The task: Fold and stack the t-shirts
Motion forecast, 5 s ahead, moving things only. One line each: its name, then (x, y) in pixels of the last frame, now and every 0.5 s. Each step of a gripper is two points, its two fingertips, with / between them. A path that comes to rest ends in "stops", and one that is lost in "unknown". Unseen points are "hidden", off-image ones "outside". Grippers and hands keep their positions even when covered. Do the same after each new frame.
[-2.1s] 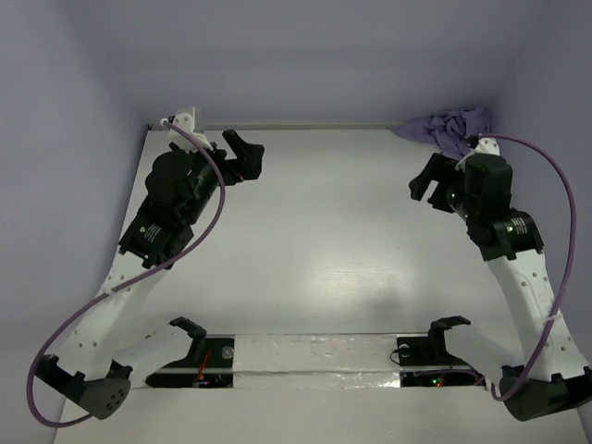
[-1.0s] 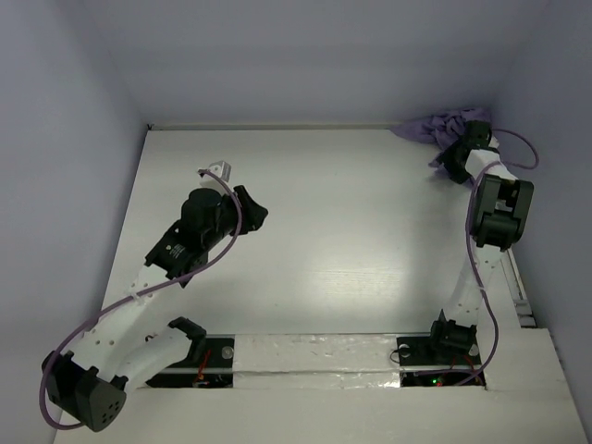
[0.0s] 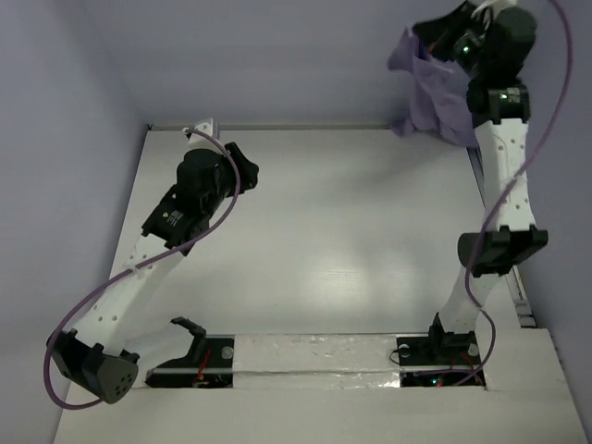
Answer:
purple t-shirt: (442, 95) (338, 176) (355, 284) (352, 280) (321, 217) (313, 197) stops
left gripper: (232, 142)/(258, 167) (216, 152)/(243, 176) (252, 201)/(265, 237) (275, 237)/(275, 243) (230, 160)/(234, 176) (203, 171)/(218, 196) (189, 220)/(200, 235) (199, 226)/(201, 231) (195, 217)/(196, 221) stops
right gripper: (413, 29)/(418, 37) (500, 14)/(502, 22) (417, 155)/(421, 161) (419, 143)/(422, 149) (391, 119)/(399, 129) (376, 148)/(388, 161) (372, 214)/(379, 220) (378, 254)/(391, 261) (380, 249)/(387, 253) (387, 211)/(398, 215) (400, 251)/(410, 263)

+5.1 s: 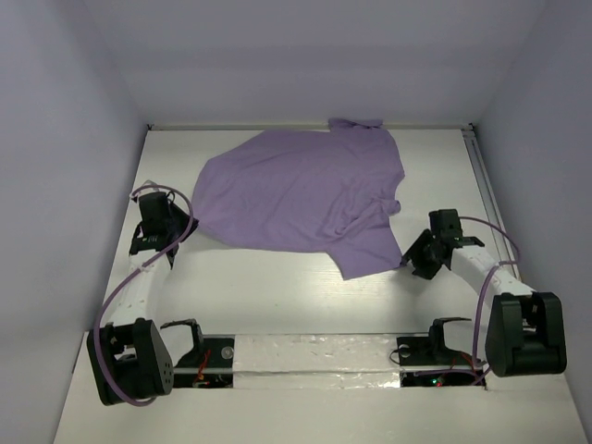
purple t-shirt: (309, 195) (315, 186) (319, 141) (340, 153) (331, 141) (316, 118) (302, 172) (298, 199) (294, 194) (289, 190) (289, 190)
left gripper: (198, 219)/(198, 224) (204, 193)/(204, 199) (131, 90)/(136, 96) (116, 29)/(124, 34) (146, 69)/(152, 75) (170, 116)/(174, 122) (200, 210)/(202, 216) (202, 233)/(202, 238) (195, 224)/(195, 230) (190, 212)/(191, 221) (182, 195)/(196, 209)
right gripper: (402, 260)/(413, 273) (417, 220)/(422, 226) outside (556, 0)/(561, 4) (516, 54)/(520, 59) (471, 116)/(474, 122) (419, 224)/(422, 229) (409, 224)/(413, 228) (397, 184)/(401, 188) (382, 160)/(386, 163) (391, 180)/(397, 183)

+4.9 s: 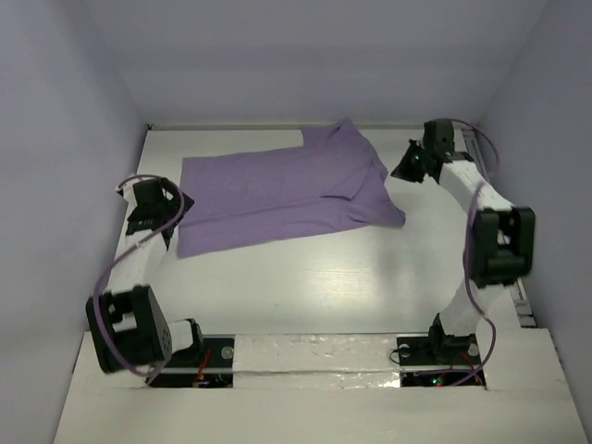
purple t-shirt: (289, 190) (289, 190) (289, 190) (287, 189) (286, 189) (286, 189) (287, 189) (296, 196) (321, 215) stops
left gripper: (179, 187)/(194, 202) (191, 228)/(205, 241) (195, 238)/(196, 244) (193, 237)/(193, 243) (188, 230)/(192, 238) (181, 220)/(194, 231) (187, 233)/(196, 241) (196, 239)/(198, 246) (205, 239)/(210, 245) (211, 218)/(217, 225) (235, 224)/(242, 234)
right gripper: (390, 174)/(395, 177) (396, 205)/(406, 212) (393, 205)/(397, 209) (392, 199)/(400, 204) (387, 205)/(399, 213) (383, 222)/(396, 233) (396, 220)/(402, 227) (410, 229)/(414, 234) (436, 250)/(441, 258) (420, 234)/(426, 241) (382, 230)/(392, 238)

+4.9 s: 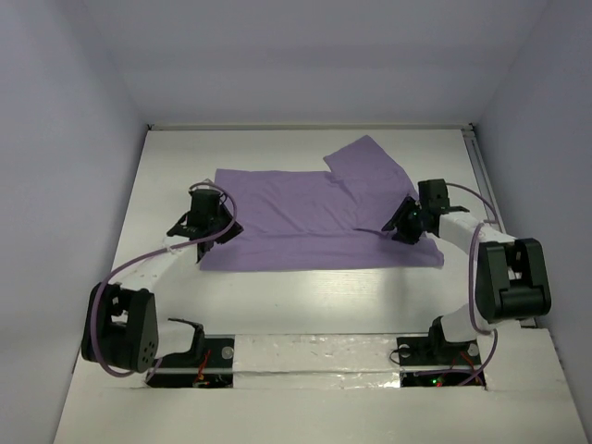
left gripper: (233, 218)/(243, 229) (240, 237)/(240, 243) (239, 240)/(239, 245) (242, 239)/(241, 244) (256, 236)/(255, 242) (265, 235)/(264, 242) (249, 195)/(255, 210) (221, 166)/(228, 181) (217, 162)/(223, 175) (219, 165)/(222, 174) (222, 167)/(219, 174)
right gripper: (382, 229)/(393, 239) (382, 230)/(388, 235) (377, 223)/(381, 226) (364, 199)/(368, 202) (356, 208)/(361, 211) (352, 249)/(357, 251) (345, 233)/(354, 236) (343, 219)/(350, 221) (345, 229)/(350, 231) (352, 200)/(360, 204) (361, 159)/(374, 166)

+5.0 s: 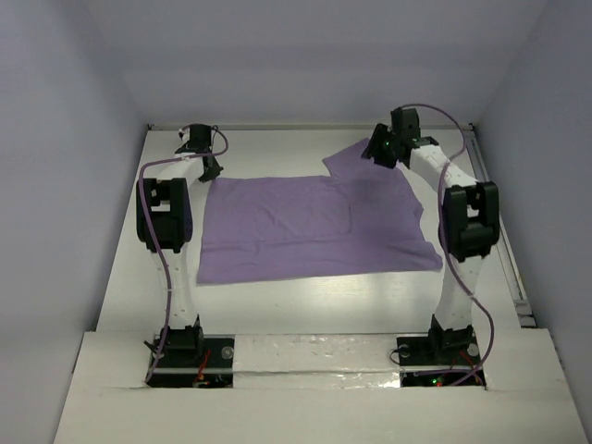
purple t-shirt: (317, 222) (317, 222) (317, 222) (317, 224) (315, 232) (319, 240) stops
left gripper: (222, 167)/(219, 174) (223, 169)/(220, 176) (224, 169)/(221, 176) (223, 167)/(220, 173) (215, 178)/(212, 185) (212, 204)/(208, 211) (200, 190)/(214, 216) (228, 179)/(241, 213) (243, 190)/(255, 224) (244, 190)/(256, 224) (249, 187)/(260, 221)
right gripper: (362, 156)/(375, 163) (363, 137)/(372, 143) (363, 141)/(367, 146) (376, 154)/(380, 157) (399, 190)/(403, 193) (420, 217)/(424, 222) (415, 236)/(427, 247) (394, 221)/(400, 225) (365, 220)/(374, 224) (367, 226)/(372, 228) (366, 236)/(371, 239)

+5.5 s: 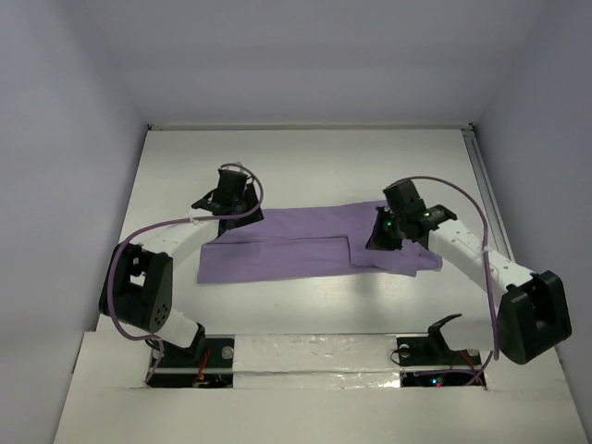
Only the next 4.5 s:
purple t-shirt: (318, 241) (318, 241) (318, 241) (319, 240) (319, 239) (320, 238) (319, 236) (303, 205) (300, 199) (299, 198)
left gripper: (253, 184)/(264, 218) (298, 201)/(301, 240) (309, 217)/(308, 257) (310, 220)/(308, 259) (311, 218)/(309, 258) (312, 217)/(308, 256) (284, 174)/(286, 213) (272, 168)/(278, 211) (246, 166)/(257, 203) (226, 159)/(240, 195)
right gripper: (365, 246)/(371, 249) (408, 219)/(413, 224) (415, 212)/(420, 217) (416, 209)/(420, 214) (416, 201)/(421, 207) (416, 196)/(428, 205) (390, 239)/(395, 243) (358, 164)/(364, 168) (320, 221)/(334, 227) (310, 272)/(326, 279)

